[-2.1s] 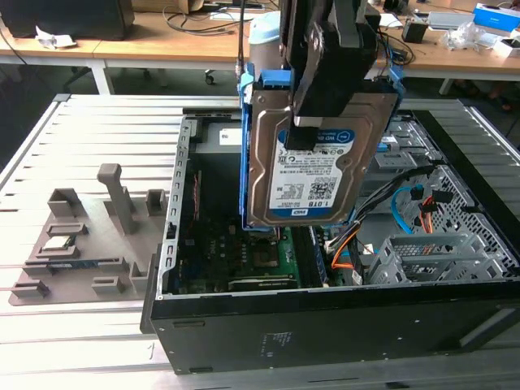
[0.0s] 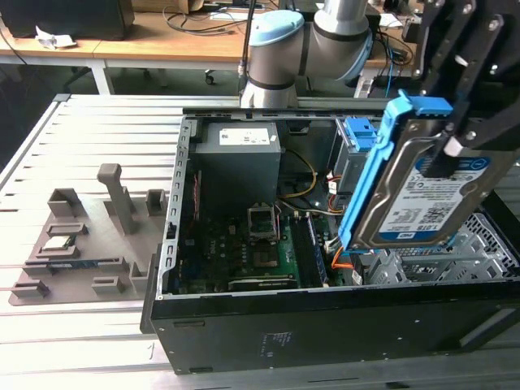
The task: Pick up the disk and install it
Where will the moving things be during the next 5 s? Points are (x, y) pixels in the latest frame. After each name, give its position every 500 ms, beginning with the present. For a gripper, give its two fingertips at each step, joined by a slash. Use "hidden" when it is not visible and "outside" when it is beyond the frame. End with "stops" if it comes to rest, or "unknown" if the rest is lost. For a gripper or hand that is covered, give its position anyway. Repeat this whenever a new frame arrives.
hard disk in blue caddy: (428, 177) (446, 177) (464, 177) (481, 177) (496, 178) (503, 177) (503, 176) (493, 174) stops
gripper: (417, 159)/(431, 180) (436, 158)/(451, 179) (455, 157)/(471, 178) (474, 156)/(491, 177) (492, 155)/(510, 176) (504, 155)/outside (501, 153)/(518, 174) (490, 156)/(505, 176) (483, 153)/(498, 172) stops

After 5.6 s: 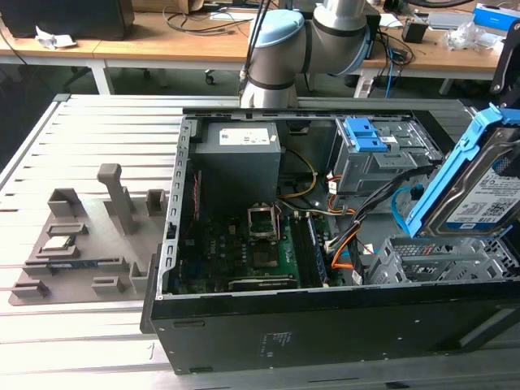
hard disk in blue caddy: (490, 175) (488, 179) (480, 189) (471, 201) (466, 208) (461, 214) (457, 220) (450, 228) (444, 237) (437, 245) (430, 254)
gripper: (483, 154)/(498, 172) (481, 158)/(495, 177) (475, 166)/(490, 184) (465, 176)/(478, 194) (459, 184)/(472, 203) (457, 189)/(469, 208) (453, 196)/(465, 214) (448, 204)/(460, 222) (447, 206)/(458, 224) (446, 203)/(460, 227) (448, 209)/(457, 222)

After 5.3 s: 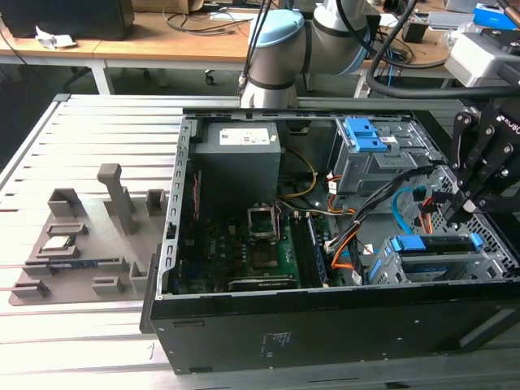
gripper: (451, 213)/(454, 218) (453, 215)/(453, 216) (453, 215)/(453, 216) (457, 209)/(458, 210) (453, 194)/(453, 194) (448, 187)/(449, 187) (449, 187)/(452, 190) (446, 181)/(456, 195) (443, 180)/(453, 194) (441, 185)/(452, 198) (440, 190)/(450, 203)

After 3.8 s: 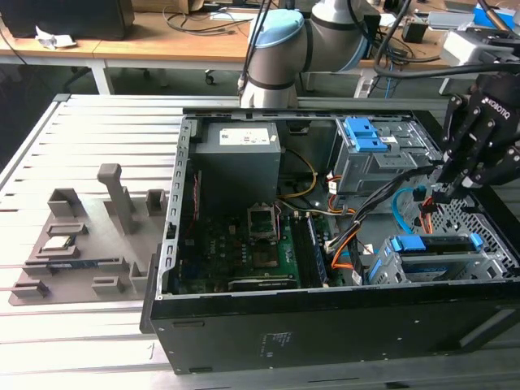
black power connector with orange wires: (441, 197) (441, 197) (442, 199) (443, 202) (445, 206) (446, 209) (448, 213) (450, 219) (452, 224) (455, 229) (457, 230)
gripper: (444, 180)/(454, 194) (442, 183)/(452, 196) (440, 188)/(450, 201) (440, 190)/(450, 203) (444, 196)/(447, 199) (445, 197)/(447, 200) (451, 207)/(454, 211) (458, 219)/(461, 223) (459, 225)/(462, 229) stops

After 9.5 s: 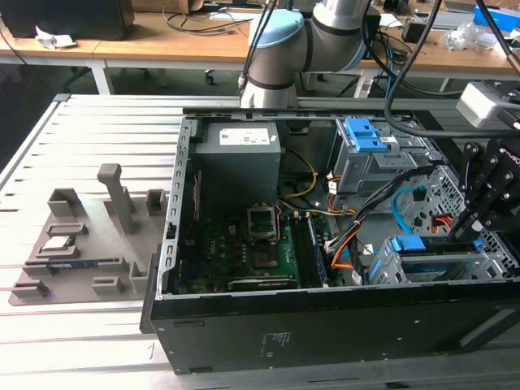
gripper: (462, 227)/(464, 231) (461, 227)/(464, 231) (460, 226)/(462, 230) (458, 225)/(461, 230) (457, 227)/(459, 231) (454, 230)/(457, 234) (454, 227)/(459, 236) (466, 216)/(468, 219) (473, 202)/(474, 203) (476, 198)/(476, 198) (475, 197)/(476, 198)

